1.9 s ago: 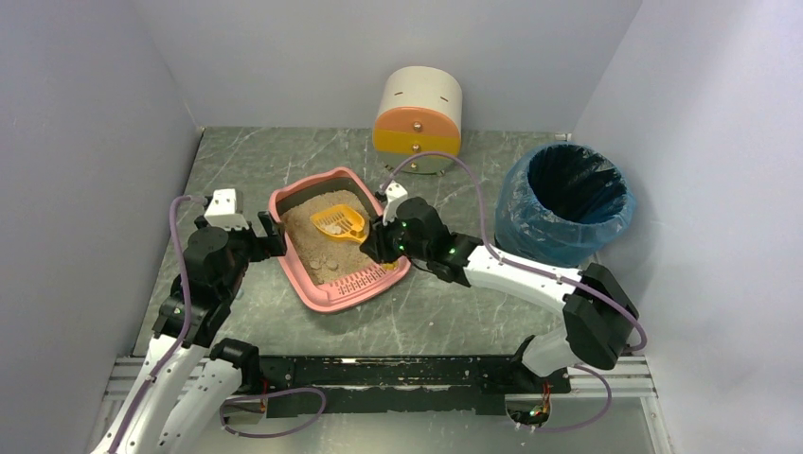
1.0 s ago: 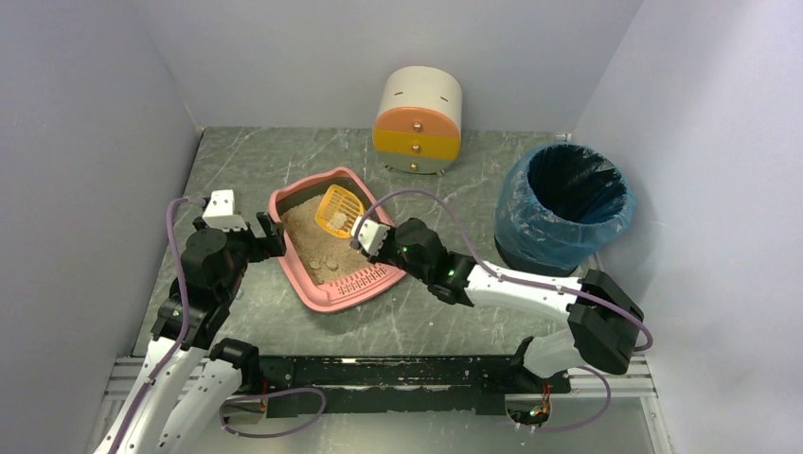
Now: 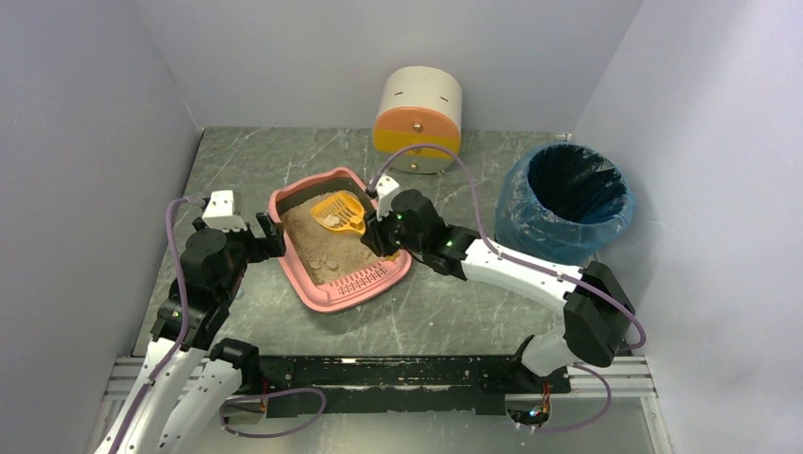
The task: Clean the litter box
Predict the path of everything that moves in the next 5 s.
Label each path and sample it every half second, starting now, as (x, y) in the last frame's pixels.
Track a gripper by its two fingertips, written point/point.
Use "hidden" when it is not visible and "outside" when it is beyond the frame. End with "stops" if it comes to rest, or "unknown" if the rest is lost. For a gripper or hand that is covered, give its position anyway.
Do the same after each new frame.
yellow slotted litter scoop: (350, 221) (347, 228) (346, 227) (343, 229) (347, 219) (351, 215) (341, 212) (353, 213) (379, 185) (426, 147) (481, 135)
beige litter clump: (333, 221) (328, 226) (327, 224) (324, 231) (337, 219) (340, 214) (329, 213) (338, 212) (361, 177) (413, 132) (472, 120)
robot's right gripper: (362, 239)/(368, 234) (359, 247)/(366, 245) (355, 241)/(361, 241) (359, 248)/(364, 243) (371, 238)/(375, 230) (376, 233)/(378, 225) (358, 232)/(363, 224) (362, 236)/(369, 231) (386, 207)/(394, 205) (430, 164)/(439, 164) (478, 155)/(487, 158)

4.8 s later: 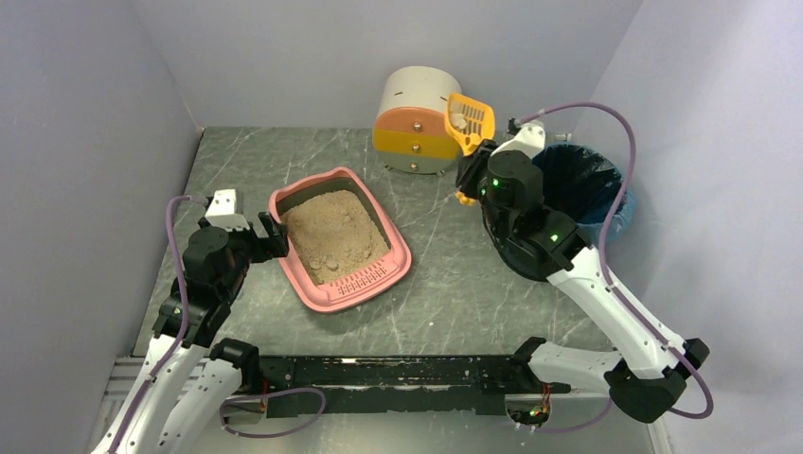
yellow slotted litter scoop: (469, 137) (507, 130) (538, 133) (557, 134) (549, 141) (547, 158) (552, 166) (579, 144) (491, 121) (380, 184) (337, 239)
beige litter clump: (459, 122) (499, 115) (535, 120) (563, 125) hidden hidden hidden hidden hidden hidden hidden
robot's left gripper: (249, 227)/(286, 224) (248, 226)/(286, 224) (250, 226)/(287, 225) (252, 227)/(289, 225) (252, 227)/(289, 225) (252, 227)/(289, 226) (253, 227)/(289, 226) (252, 229)/(289, 225) (258, 217)/(289, 210) (251, 189)/(275, 180) (265, 195)/(288, 189)
robot's right gripper: (462, 159)/(471, 162) (494, 152)/(503, 156) (525, 154)/(532, 161) (543, 150)/(546, 158) (534, 155)/(534, 164) (547, 171)/(545, 179) (547, 175)/(543, 182) (572, 157)/(570, 165) (497, 136)/(501, 142) (389, 200)/(395, 201) (347, 250)/(353, 248)

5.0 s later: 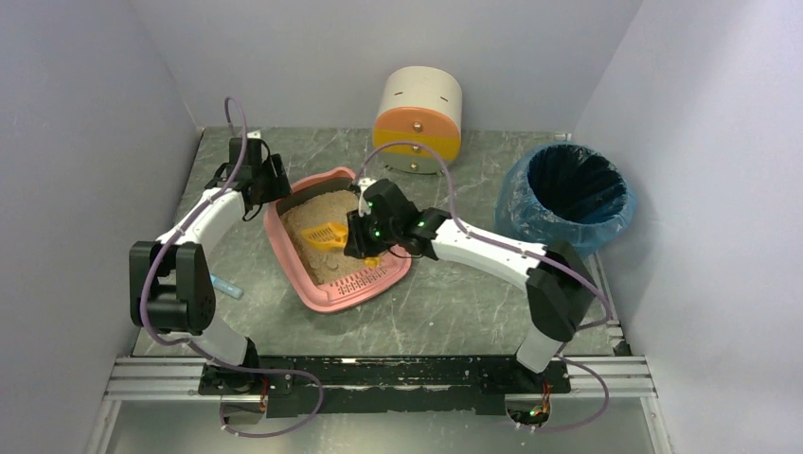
yellow slotted litter scoop: (336, 240) (369, 250) (375, 238) (372, 254) (370, 257) (367, 247) (364, 241) (362, 241) (352, 234) (347, 228) (348, 227)
robot's left gripper: (265, 196)/(288, 190) (270, 226)/(286, 222) (277, 235)/(290, 230) (277, 244)/(300, 237) (271, 240)/(295, 234) stops
robot's right gripper: (347, 251)/(354, 249) (381, 261)/(388, 258) (388, 244)/(395, 240) (382, 258)/(390, 253) (378, 262)/(385, 257) (370, 240)/(377, 236) (374, 241)/(381, 237) (369, 243)/(376, 239) (357, 237)/(364, 233) (357, 240)/(363, 236) (361, 235)/(367, 229)

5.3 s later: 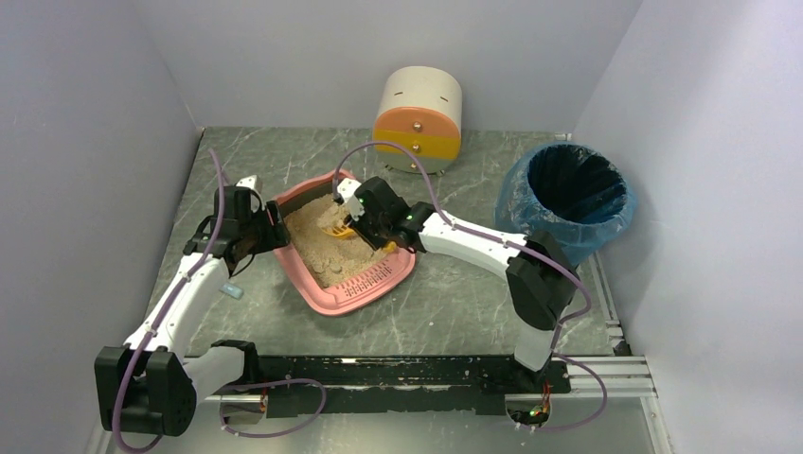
yellow slotted litter scoop: (350, 229) (357, 250) (347, 252) (330, 241) (327, 233) (329, 222) (337, 214) (348, 222) stops
small beige litter clumps: (333, 219) (338, 241) (328, 244) (312, 232) (312, 224) (317, 214) (328, 209) (342, 220) (342, 221) (340, 223) (339, 227)
robot's left gripper: (269, 241)/(291, 236) (269, 242)/(291, 237) (270, 242)/(292, 237) (272, 242)/(294, 238) (274, 243)/(296, 239) (272, 242)/(295, 238) (264, 234)/(290, 229) (254, 228)/(291, 225) (239, 220)/(278, 217) stops
robot's right gripper: (365, 238)/(370, 232) (378, 260)/(382, 254) (357, 259)/(361, 252) (345, 253)/(350, 247) (341, 251)/(345, 245) (345, 244)/(350, 239) (357, 236)/(363, 230) (371, 247)/(376, 241) (376, 242)/(380, 235) (378, 240)/(382, 233) (372, 247)/(377, 240)

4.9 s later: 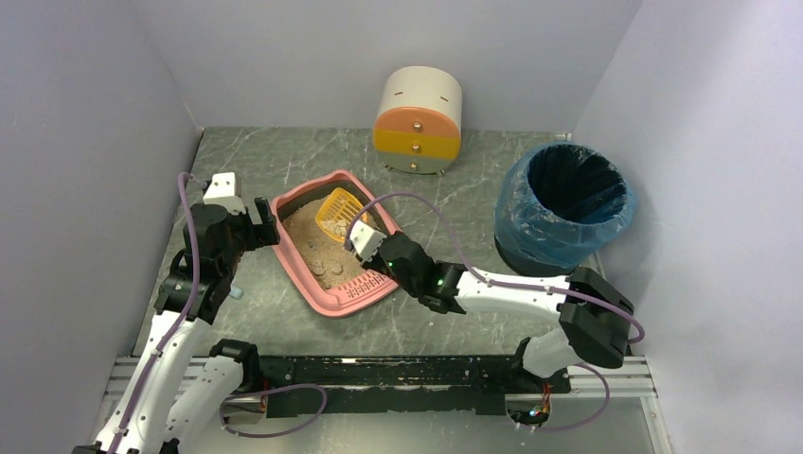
yellow slotted litter scoop: (349, 223) (356, 224) (359, 227) (356, 226) (350, 229) (343, 238) (341, 235) (348, 225) (375, 209) (414, 188) (448, 168)
small beige litter clumps: (338, 227) (343, 227) (344, 227) (343, 226) (339, 232) (335, 243) (331, 242) (335, 229) (360, 207) (399, 182) (434, 159)
robot's right gripper: (373, 245)/(378, 238) (375, 247)/(381, 242) (371, 248)/(376, 245) (372, 246)/(377, 242) (370, 251)/(374, 244) (371, 256)/(374, 248) (369, 257)/(373, 250) (369, 254)/(375, 248) (384, 240)/(391, 235) (418, 213)/(426, 211) (456, 192)/(465, 191)

